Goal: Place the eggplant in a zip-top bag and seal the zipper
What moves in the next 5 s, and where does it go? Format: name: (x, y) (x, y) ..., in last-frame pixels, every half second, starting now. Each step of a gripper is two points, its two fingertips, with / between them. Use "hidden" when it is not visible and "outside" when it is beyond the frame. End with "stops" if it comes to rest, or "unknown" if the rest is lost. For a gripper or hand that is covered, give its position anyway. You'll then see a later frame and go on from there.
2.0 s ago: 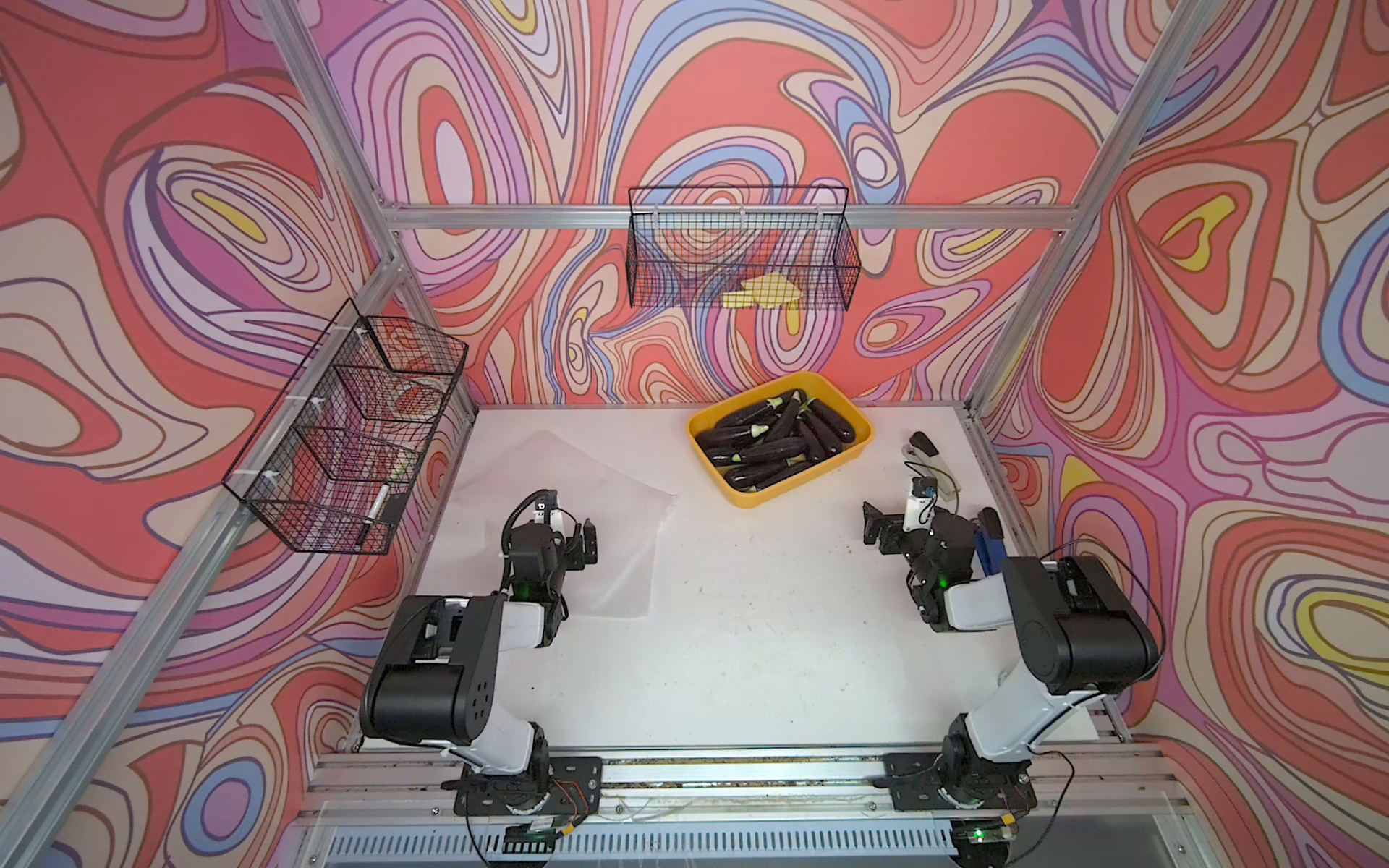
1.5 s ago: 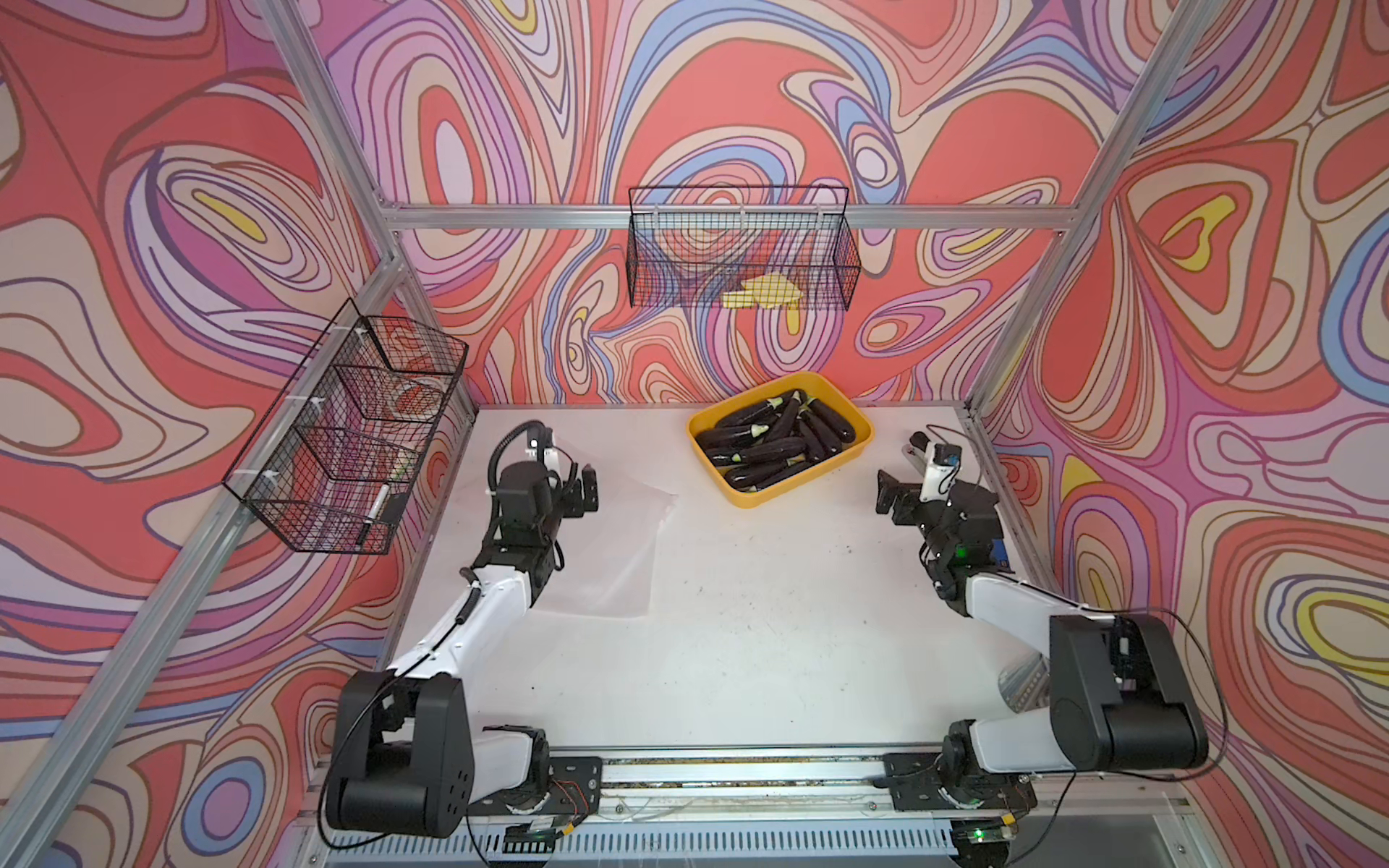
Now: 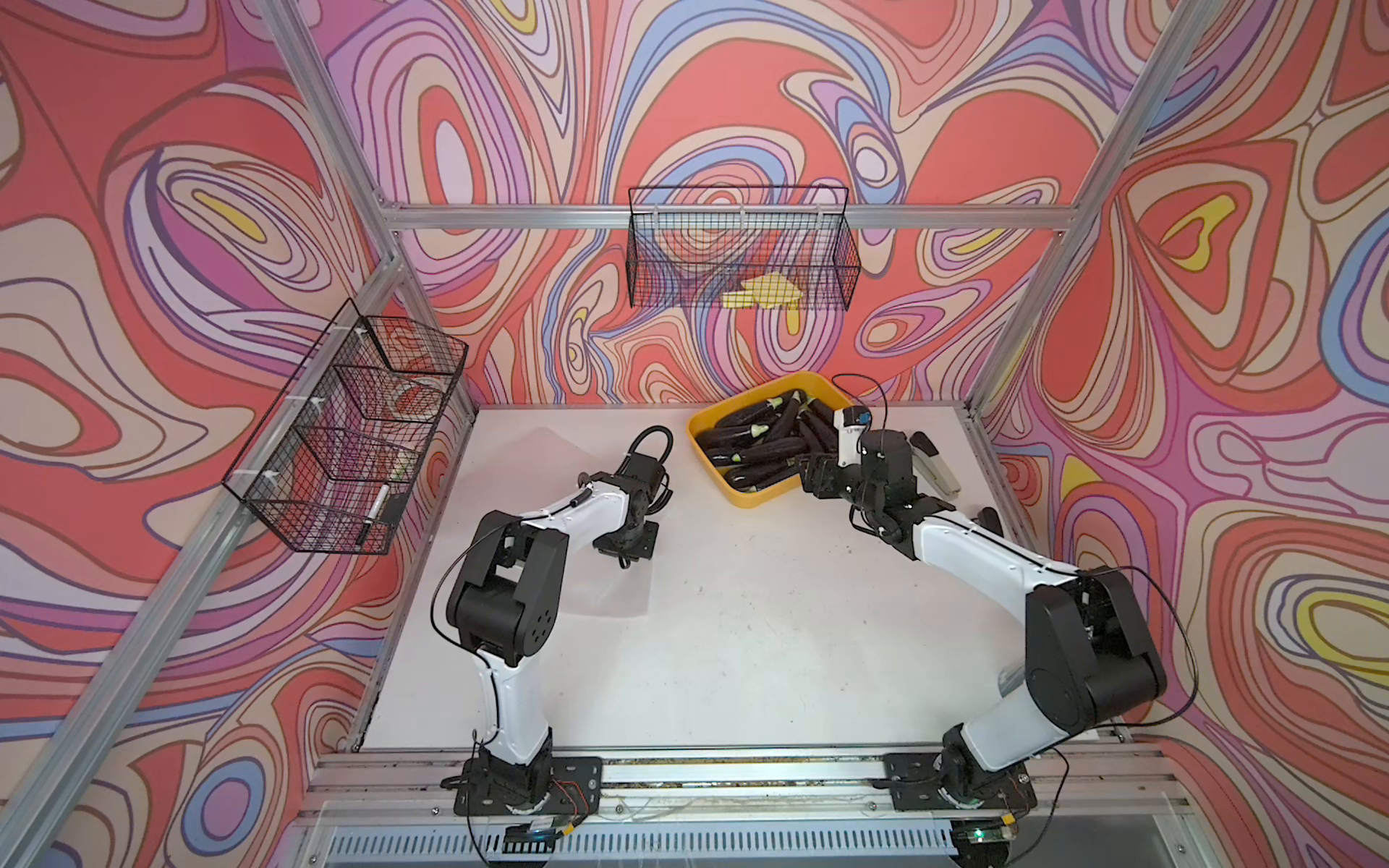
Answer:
robot's left gripper: (624, 551)/(632, 553) (623, 551)/(624, 551) (638, 535)/(639, 535) (682, 550)/(682, 550) (689, 547)/(690, 547) (687, 548)/(688, 548) (688, 547)/(688, 547) (688, 547)/(689, 547) (683, 546)/(684, 546) (670, 552)/(684, 551) (657, 523)/(657, 524)
robot's right gripper: (796, 459)/(826, 459) (791, 461)/(820, 461) (780, 470)/(807, 469) (696, 514)/(709, 514) (685, 528)/(696, 529) (687, 532)/(698, 533) (692, 537)/(700, 537) (685, 532)/(698, 533) (693, 541)/(694, 541) (686, 543)/(686, 543) (678, 532)/(679, 532)

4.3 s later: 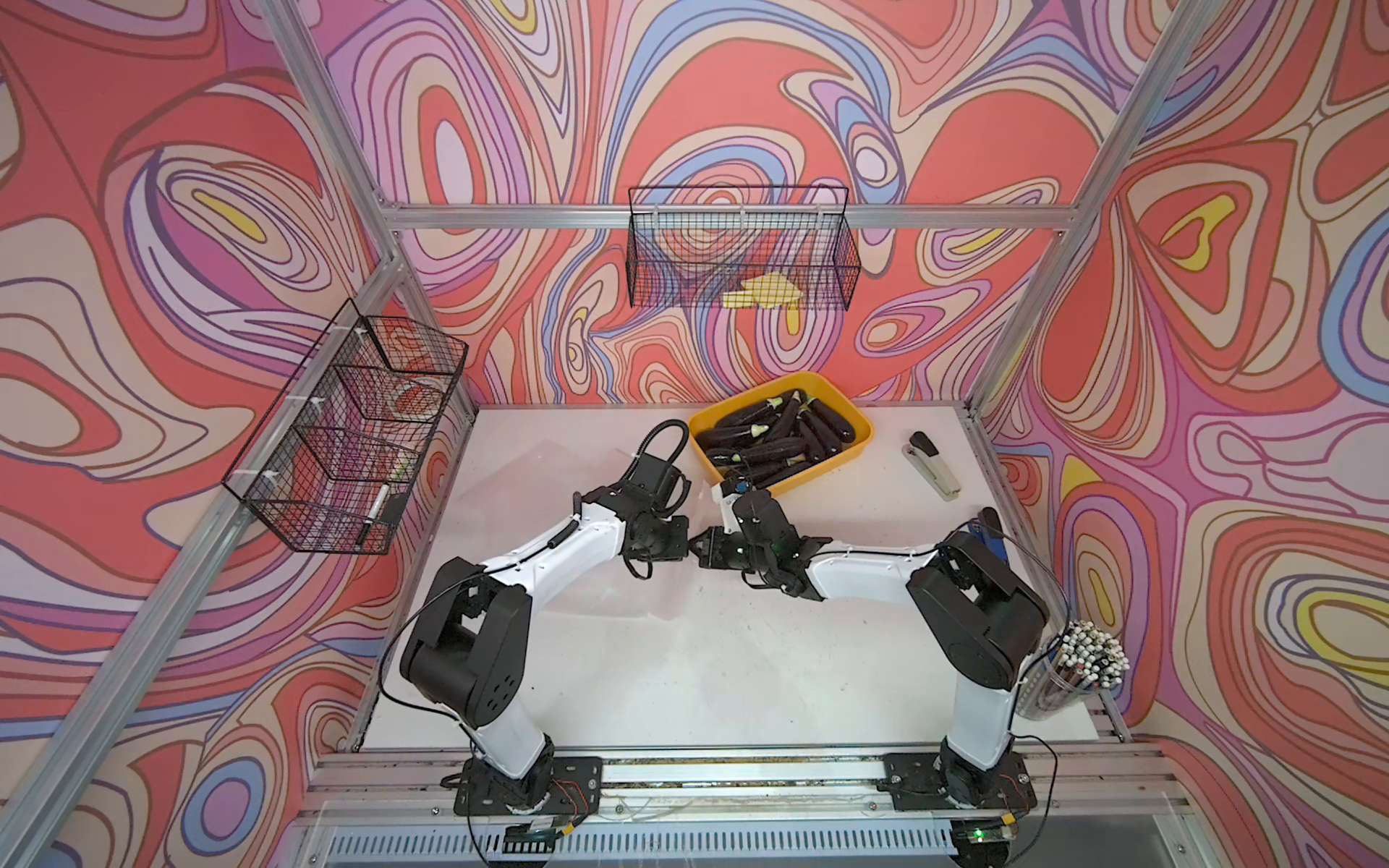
robot's left gripper: (671, 550)/(685, 549) (665, 541)/(666, 541) (619, 526)/(620, 526) (625, 495)/(626, 496) (646, 564)/(647, 564) (673, 562)/(673, 562) (654, 552)/(655, 552) (667, 556)/(667, 556) (671, 537)/(672, 537) stops
robot's right gripper: (688, 545)/(689, 545) (685, 538)/(686, 538) (641, 502)/(643, 502) (623, 500)/(624, 500) (647, 558)/(654, 558) (671, 556)/(688, 556) (689, 558)/(708, 558) (725, 425)/(750, 426) (738, 469)/(760, 445) (757, 457)/(775, 434) (776, 477)/(786, 466)

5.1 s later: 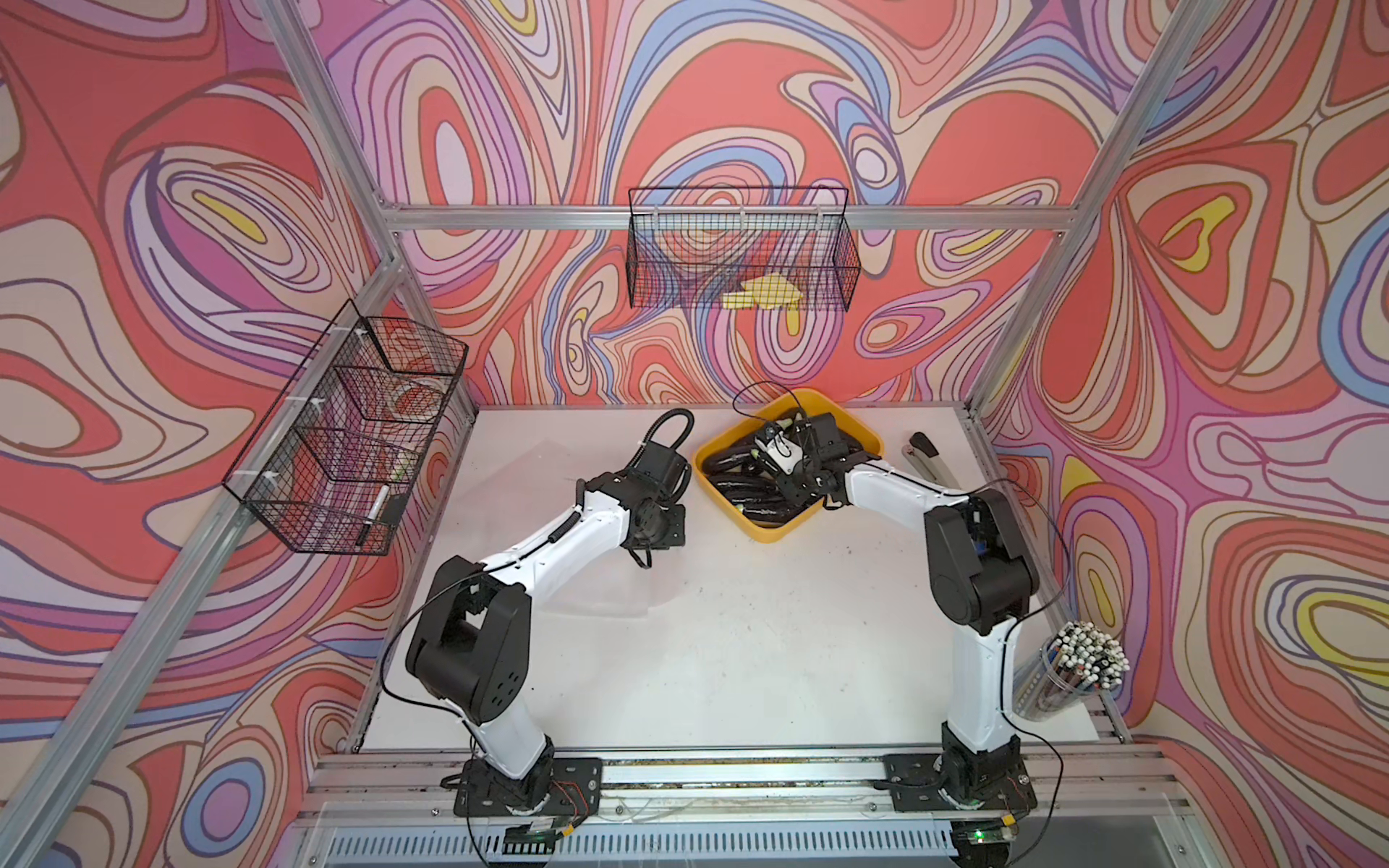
yellow tray: (786, 462) (806, 494) (810, 510) stops
dark purple eggplant: (764, 475) (780, 509) (770, 502) (741, 494) (726, 492) (713, 498) (707, 518) (699, 538) (690, 556) stops
dark purple eggplant: (742, 464) (758, 503) (760, 516) stops
dark purple eggplant: (777, 451) (790, 481) (792, 497) stops
dark purple eggplant: (796, 451) (812, 479) (814, 495) stops
robot's left gripper: (665, 535)/(666, 535) (669, 539)/(670, 539) (688, 547)/(689, 547) (706, 563)/(707, 563) (710, 566)/(711, 566) (708, 558)/(709, 557) (695, 549)/(695, 549) stops
robot's right gripper: (778, 480)/(789, 469) (780, 542)/(794, 533) (770, 486)/(785, 483) (734, 488)/(746, 489) (719, 467)/(728, 469) (710, 488)/(720, 490) (696, 519)/(709, 517) (693, 540)/(707, 538) (673, 555)/(695, 545) (690, 520)/(716, 510) (711, 531)/(729, 524)

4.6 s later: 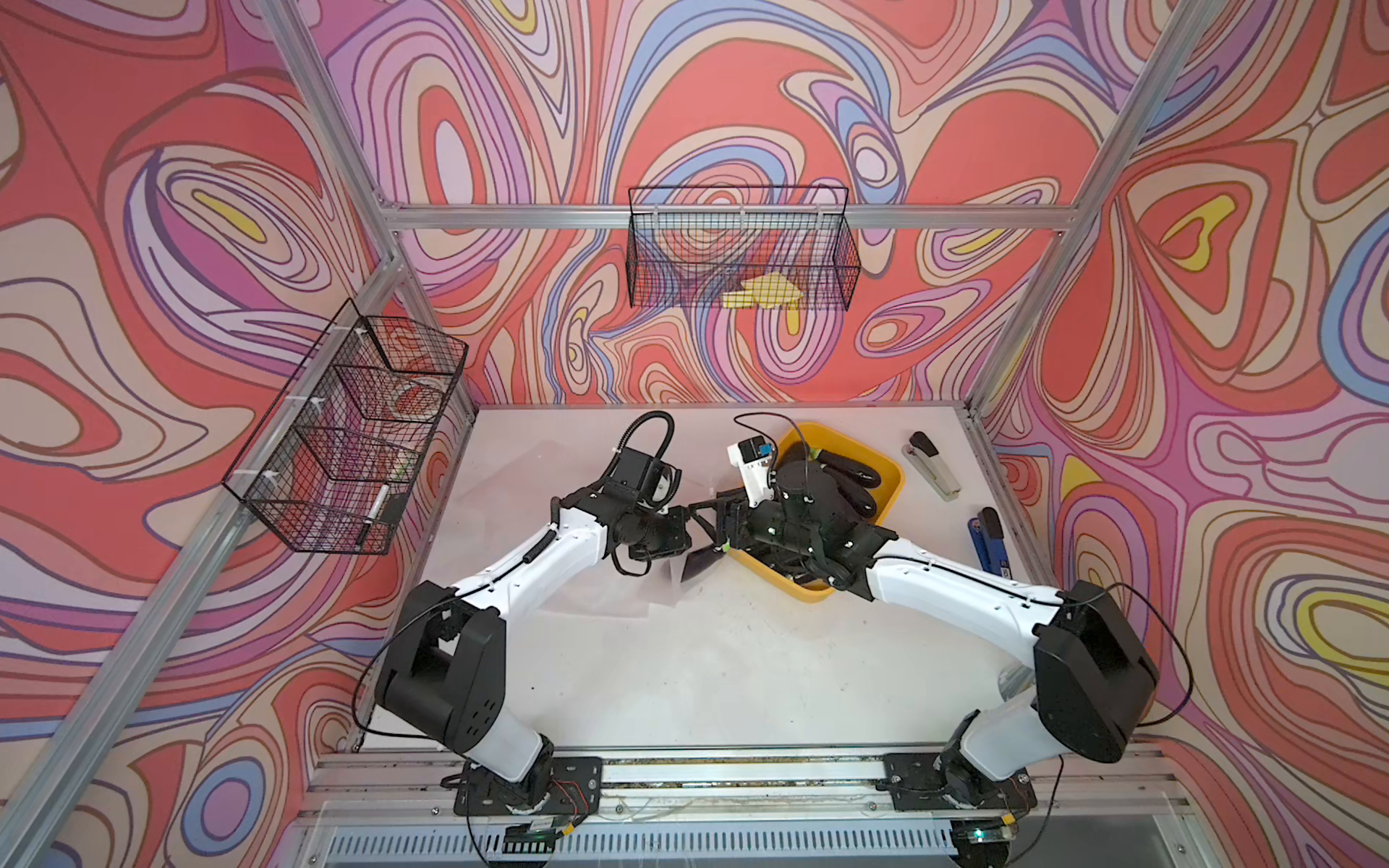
dark purple eggplant: (760, 516) (760, 516) (760, 516) (760, 516) (760, 516) (760, 516) (760, 516) (759, 515) (754, 507) (742, 492) (729, 494)
robot's right gripper: (690, 509)/(715, 499) (712, 537)/(727, 532) (716, 554)/(728, 551) (712, 546)/(715, 545) (695, 525)/(700, 524) (685, 522)/(712, 518) (760, 476)/(780, 481) (762, 505)/(779, 514) (750, 502)/(764, 512) (760, 493)/(770, 499) (718, 484)/(728, 486)

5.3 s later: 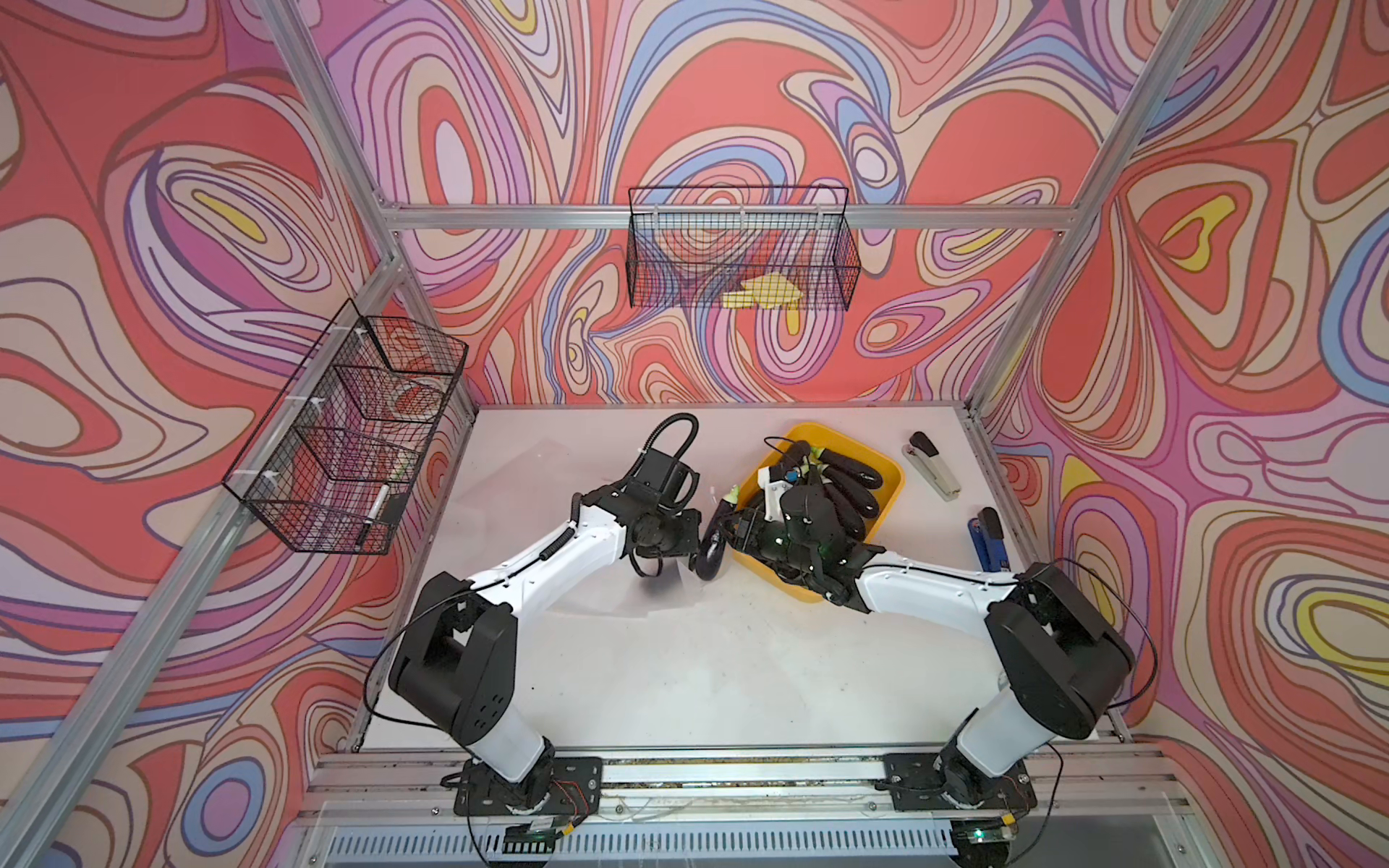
dark purple eggplant: (716, 536) (703, 536) (701, 547) (703, 547) (701, 549) (699, 552) (701, 558) (700, 557) (699, 555) (696, 551) (677, 547)
dark purple eggplant: (792, 497) (792, 497) (792, 497) (792, 497) (792, 497) (792, 497) (792, 497) (791, 496) (784, 490) (753, 477) (710, 516)
robot's right gripper: (715, 521)/(724, 524) (693, 529)/(704, 534) (689, 526)/(703, 529) (728, 503)/(747, 507) (719, 527)/(728, 528) (753, 481)/(769, 487) (779, 479)/(795, 487) (758, 482)/(778, 497) (765, 480)/(775, 490) (732, 460)/(743, 466) (696, 507)/(707, 511)

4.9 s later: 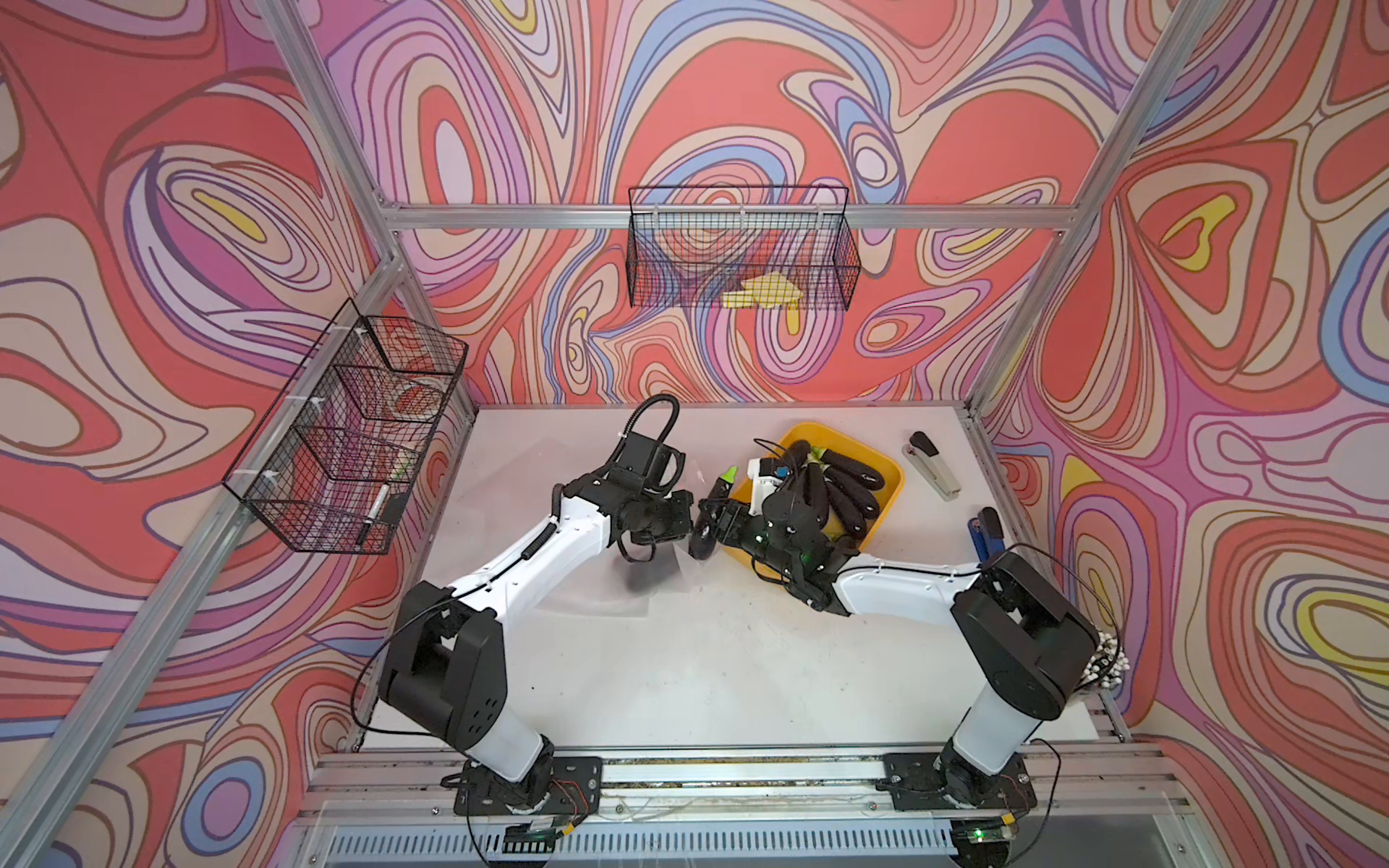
dark purple eggplant: (679, 547) (664, 547) (662, 547) (661, 547) (655, 549) stops
dark purple eggplant: (712, 514) (699, 526) (703, 536) (701, 536) (691, 536) (686, 541) (686, 550) (686, 553) (686, 553) (688, 553) (677, 550)
dark purple eggplant: (814, 495) (814, 495) (814, 495) (814, 495) (814, 495) (814, 495) (814, 495) (813, 492) (787, 490) (734, 490) (705, 507)
robot's right gripper: (701, 503)/(712, 507) (675, 507)/(698, 515) (712, 498)/(732, 503) (719, 521)/(731, 523) (691, 531)/(699, 533) (690, 522)/(713, 527) (802, 483)/(825, 490) (808, 491)/(830, 496) (811, 483)/(826, 487) (741, 484)/(756, 487) (696, 509)/(711, 510)

